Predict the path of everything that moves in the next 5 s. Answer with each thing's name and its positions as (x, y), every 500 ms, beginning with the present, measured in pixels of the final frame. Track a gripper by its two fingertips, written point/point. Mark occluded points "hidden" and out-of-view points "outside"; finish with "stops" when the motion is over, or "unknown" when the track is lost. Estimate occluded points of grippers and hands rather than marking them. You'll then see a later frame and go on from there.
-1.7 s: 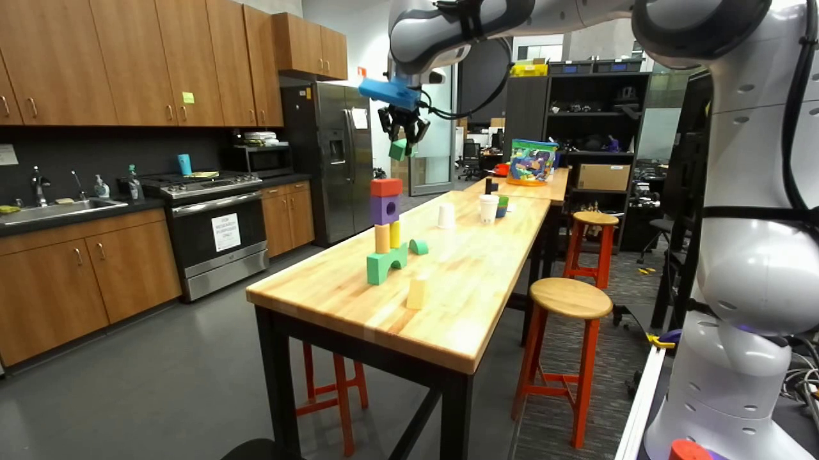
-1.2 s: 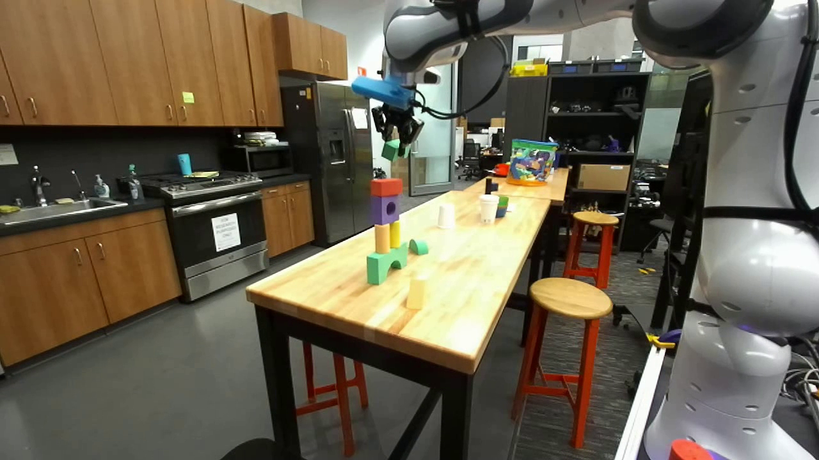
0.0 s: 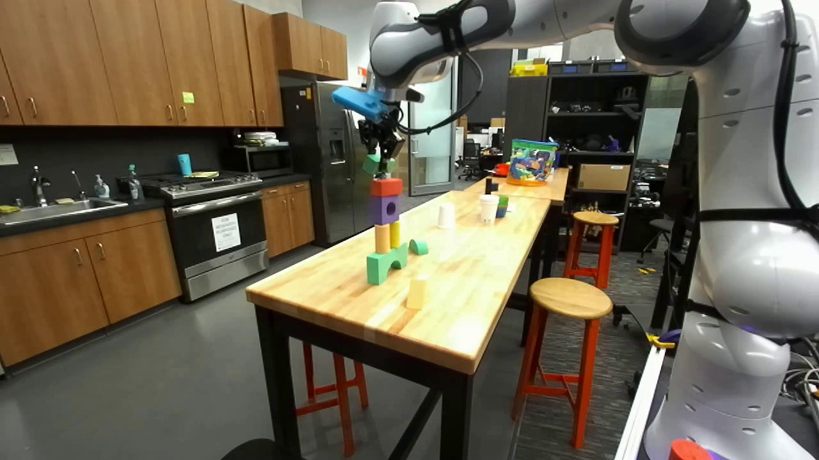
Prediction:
green arch block: (376, 165) (380, 145) (382, 141) (384, 144) (387, 144) (389, 146) (387, 145) (385, 146) (385, 151) (386, 158) (386, 165)
gripper: (382, 170)/(372, 164) (386, 150)/(376, 144) (386, 145)/(374, 142) (389, 148)/(376, 145) (394, 150)/(381, 147) (395, 148)/(382, 146) (392, 149)/(379, 147) (391, 148)/(379, 147) (392, 153)/(379, 152) (392, 160)/(379, 159) (393, 167)/(380, 166)

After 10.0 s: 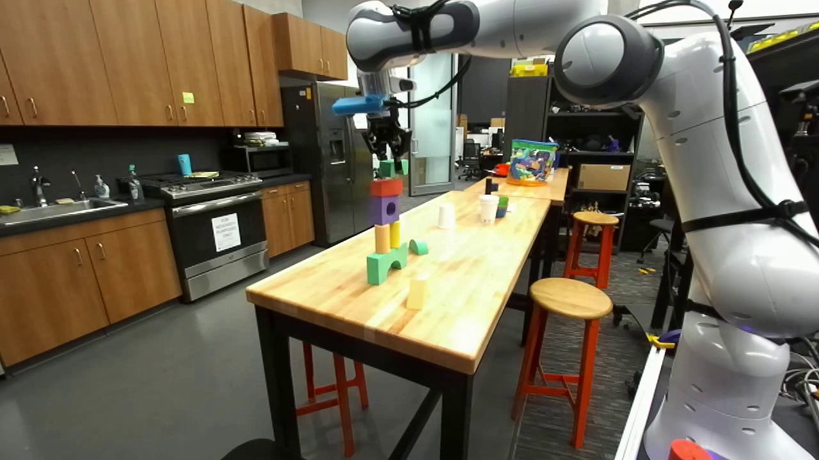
gripper: (399, 171)/(387, 170) (400, 168)/(389, 168) (397, 170)/(385, 170) (393, 172)/(382, 172) (392, 174)/(380, 173) (391, 174)/(379, 173) (391, 174)/(379, 174) (391, 173)/(378, 173) (393, 171)/(375, 171) (393, 171)/(374, 171) (394, 161)/(366, 161)

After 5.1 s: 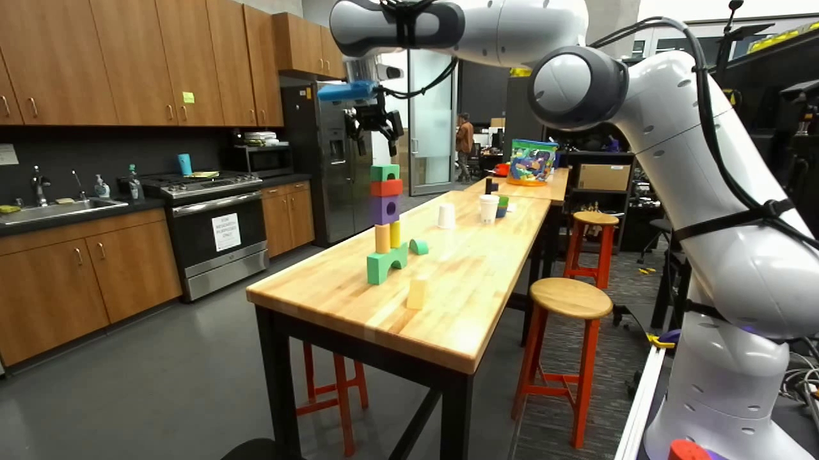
gripper: (393, 156)/(365, 155) (395, 130)/(362, 128) (395, 118)/(358, 117) (392, 130)/(357, 132) (394, 131)/(360, 133) (388, 141)/(355, 146) (387, 133)/(361, 137) (405, 130)/(379, 134) (427, 137)/(399, 141) (458, 144)/(427, 149) (462, 146)/(430, 150)

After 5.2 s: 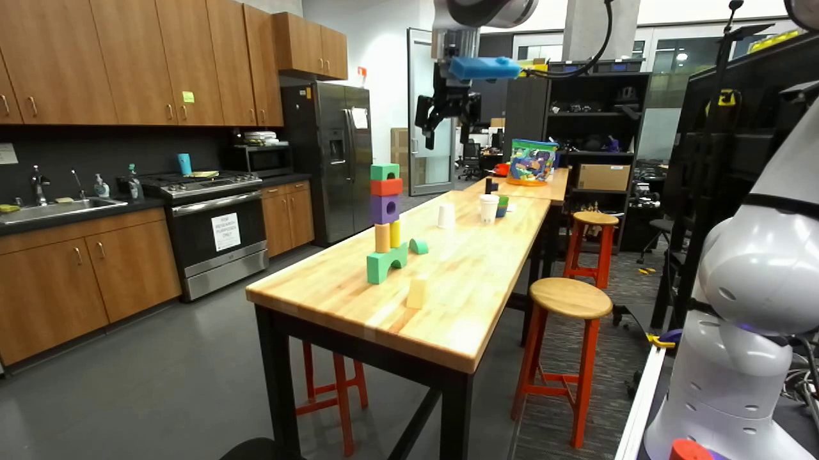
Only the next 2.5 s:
gripper: (462, 146)/(430, 151) (473, 142)/(441, 148) (505, 128)/(476, 136) (534, 148)/(507, 156) (546, 180)/(520, 190) (532, 203)/(515, 214)

